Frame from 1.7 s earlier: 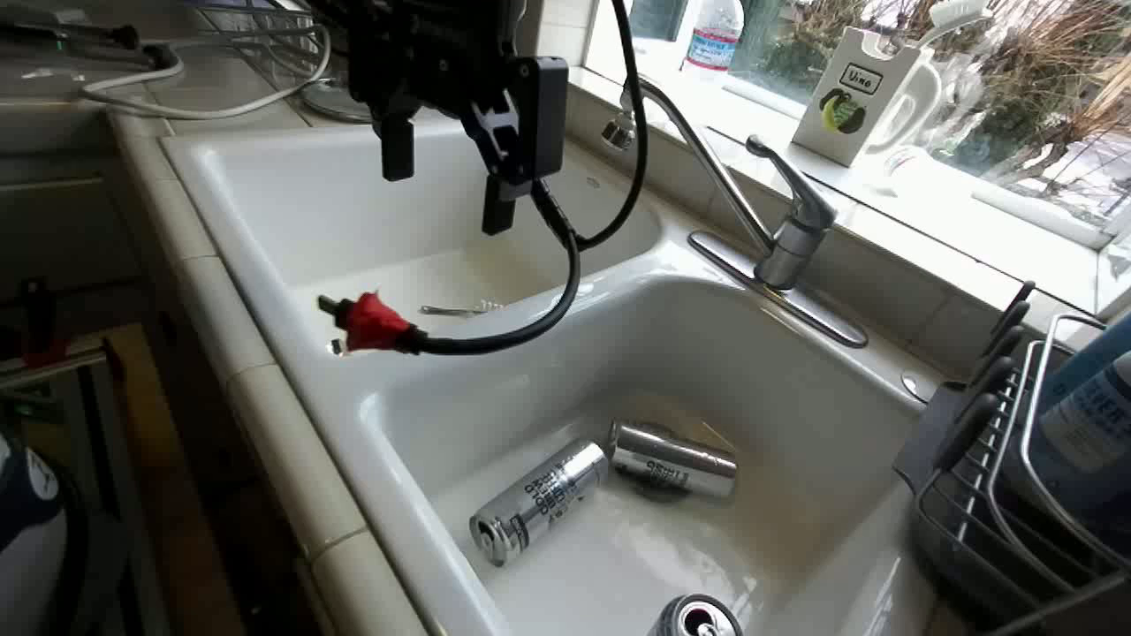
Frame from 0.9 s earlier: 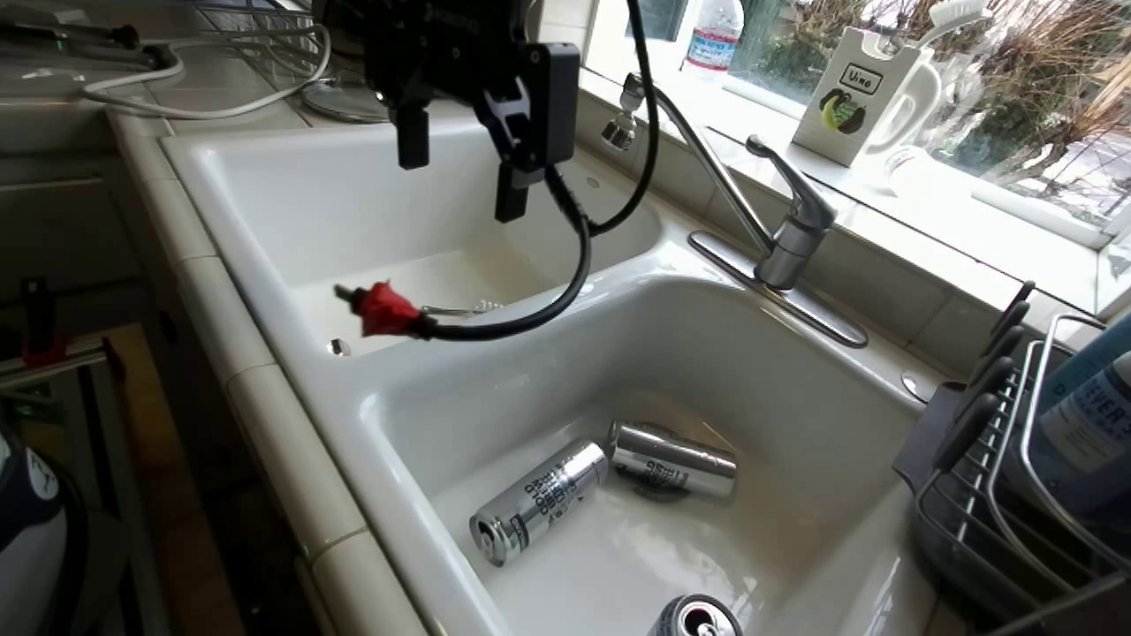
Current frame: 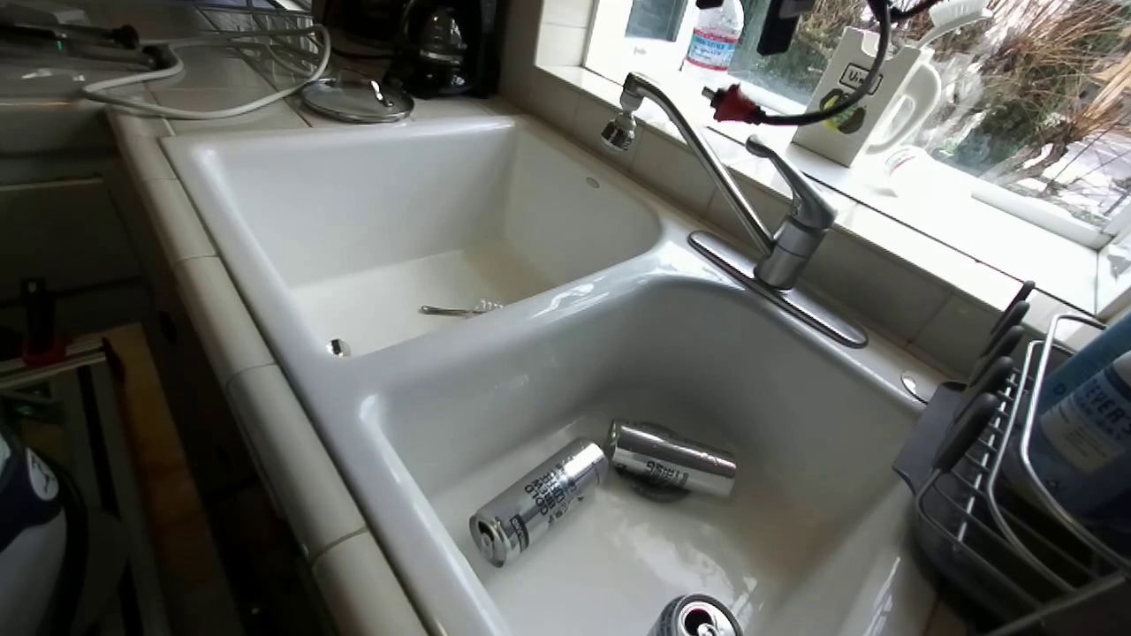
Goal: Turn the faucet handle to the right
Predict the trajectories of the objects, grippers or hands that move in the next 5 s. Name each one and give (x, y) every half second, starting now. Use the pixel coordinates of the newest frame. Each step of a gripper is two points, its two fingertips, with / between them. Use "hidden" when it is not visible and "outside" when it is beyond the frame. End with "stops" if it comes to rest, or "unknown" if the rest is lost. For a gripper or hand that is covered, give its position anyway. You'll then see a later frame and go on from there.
metal faucet handle: (797, 187) (797, 187) (797, 187) (797, 187) (796, 188) (798, 190) (806, 197) (814, 207) stops
gripper: (768, 52)/(708, 9) (785, 114)/(772, 91) (770, 136)/(770, 135) (771, 147)/(771, 146) (768, 157)/(768, 156) (774, 174)/(774, 174) (793, 185)/(793, 185) (934, 237)/(933, 237) (1029, 271)/(1028, 271) (789, 147)/(782, 145) (775, 92)/(724, 87)

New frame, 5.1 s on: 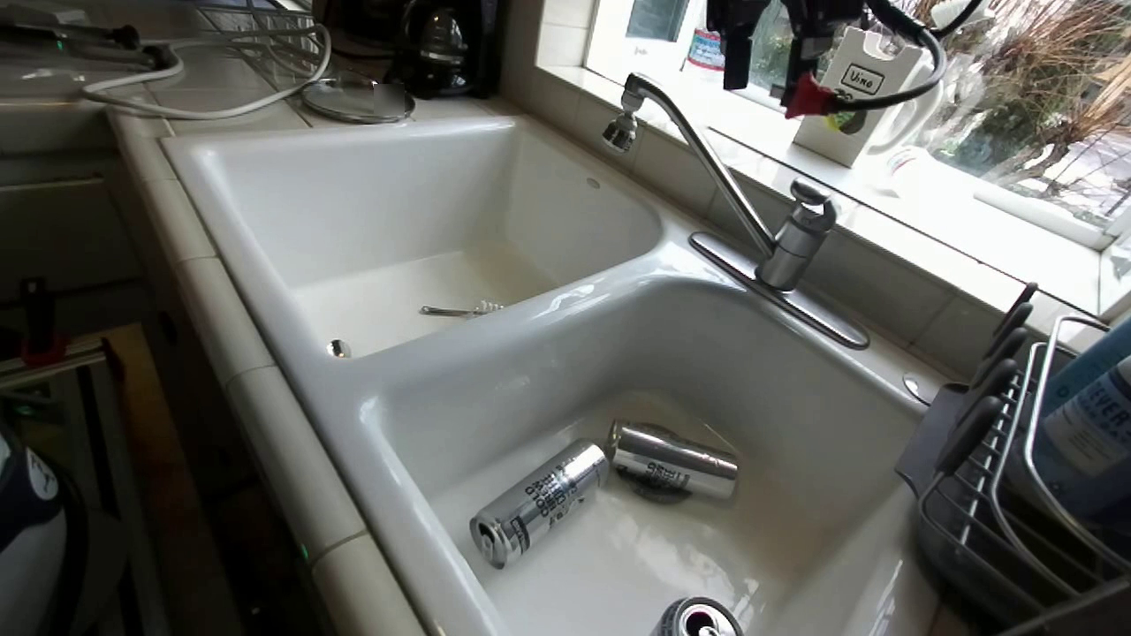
gripper: (795, 97)/(737, 90) (779, 159)/(757, 148) (776, 181)/(776, 181) (786, 182)/(786, 182) (794, 187)/(794, 187) (800, 191)/(800, 191) (824, 205)/(824, 205) (858, 228)/(858, 228) (864, 181)/(864, 181) (870, 171)/(869, 171) (849, 200)/(848, 200)

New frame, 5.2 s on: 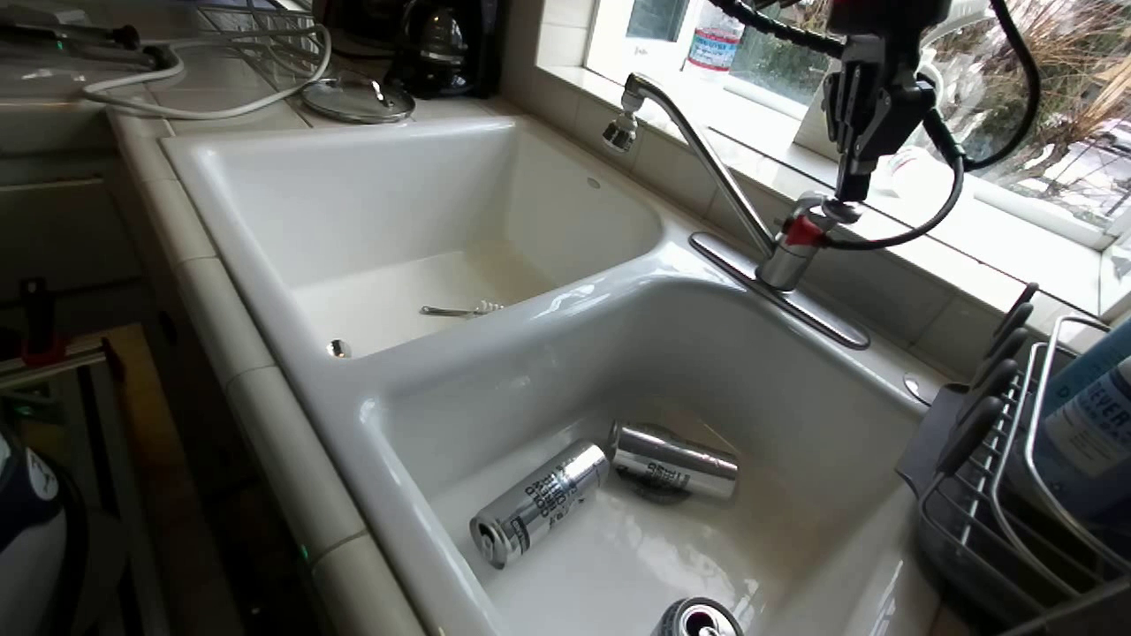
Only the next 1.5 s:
gripper: (848, 201)/(848, 200) (848, 153)/(848, 152) (722, 57)/(696, 49) outside

